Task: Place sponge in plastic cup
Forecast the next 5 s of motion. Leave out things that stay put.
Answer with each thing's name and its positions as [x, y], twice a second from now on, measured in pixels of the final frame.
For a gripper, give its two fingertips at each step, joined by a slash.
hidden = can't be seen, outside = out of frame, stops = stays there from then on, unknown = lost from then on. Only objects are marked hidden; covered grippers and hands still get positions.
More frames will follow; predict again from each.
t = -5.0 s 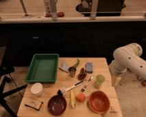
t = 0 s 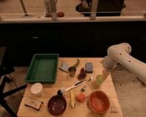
robot's right gripper: [102, 79]/[99, 64] [100, 78]/[98, 64] [98, 77]/[97, 63] [97, 76]/[96, 62] [96, 75]/[95, 62] [94, 75]/[94, 62] [94, 75]/[93, 62] [93, 75]/[92, 63] [92, 75]/[90, 63] [92, 76]/[90, 64] [93, 77]/[90, 65]

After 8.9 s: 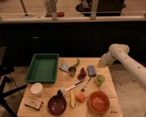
robot's right gripper: [97, 68]/[96, 66] [99, 69]/[99, 66] [97, 73]/[95, 64] [97, 76]/[93, 63] [96, 76]/[92, 64] [96, 72]/[90, 60] [99, 75]/[89, 64] [101, 74]/[89, 66] [102, 73]/[89, 66] [102, 71]/[89, 65] [100, 73]/[87, 67]

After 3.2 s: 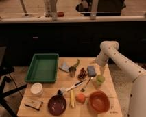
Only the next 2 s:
robot's right gripper: [100, 75]/[89, 65] [101, 74]/[89, 67] [102, 72]/[89, 66] [101, 71]/[88, 65] [100, 74]/[87, 68]

